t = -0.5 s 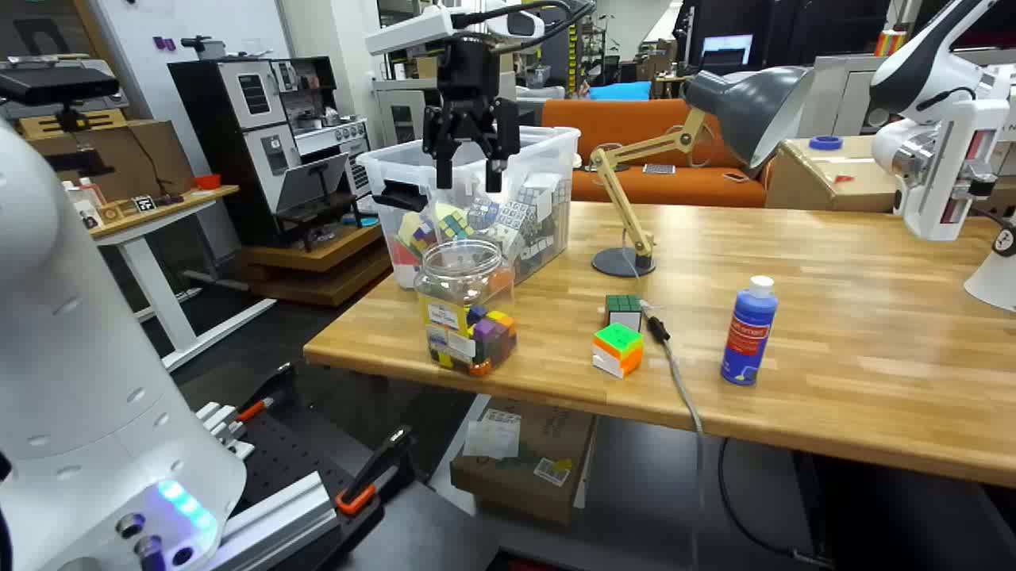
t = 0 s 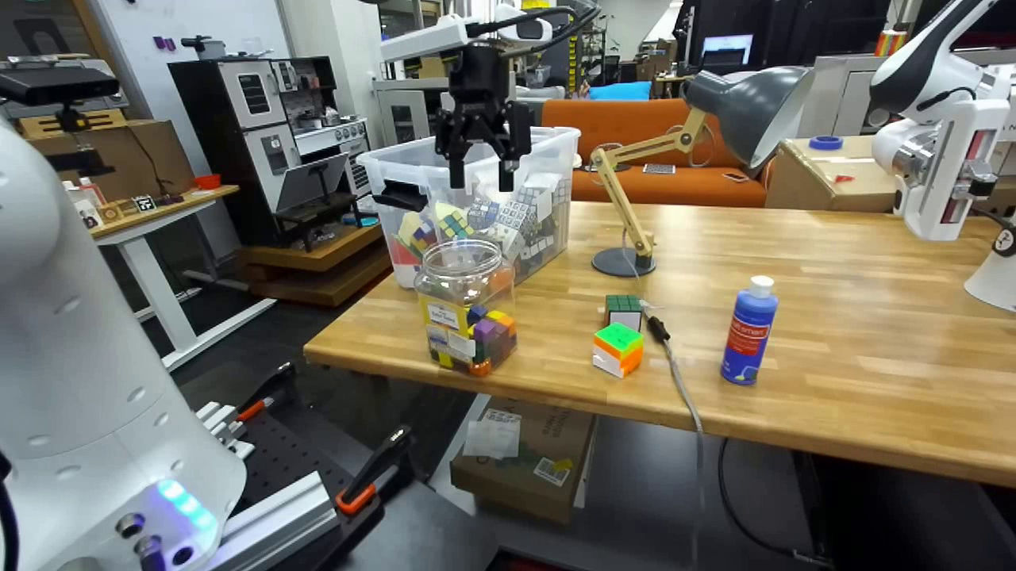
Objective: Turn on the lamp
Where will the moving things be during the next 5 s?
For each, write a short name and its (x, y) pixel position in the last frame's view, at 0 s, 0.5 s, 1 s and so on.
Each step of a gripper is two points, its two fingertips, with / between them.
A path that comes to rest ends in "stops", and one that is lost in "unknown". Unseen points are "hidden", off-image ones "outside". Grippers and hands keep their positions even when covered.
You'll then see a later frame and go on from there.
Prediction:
gripper: (507, 191)/(461, 189) (525, 198)/(480, 196) (523, 200)/(479, 196) (573, 204)/(531, 195) (623, 226)/(582, 215) (624, 224)/(583, 213) (648, 222)/(609, 208) (680, 253)/(645, 236) (685, 258)/(651, 241) (687, 260)/(655, 242) (677, 275)/(652, 256)

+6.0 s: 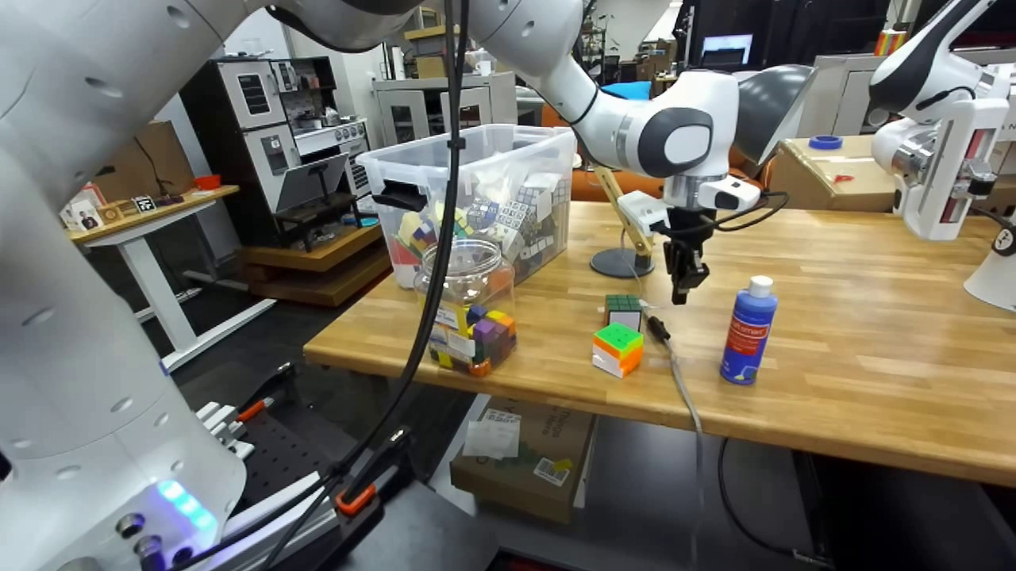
gripper: (680, 304)/(680, 304) (674, 306)/(674, 306) (673, 314)/(673, 314) (671, 316)/(670, 316) (667, 318)/(667, 318) (663, 322)/(663, 321) (657, 322)/(657, 322) (655, 318)/(654, 318) (665, 293)/(665, 293) (635, 239)/(635, 238) (575, 213)/(574, 213)

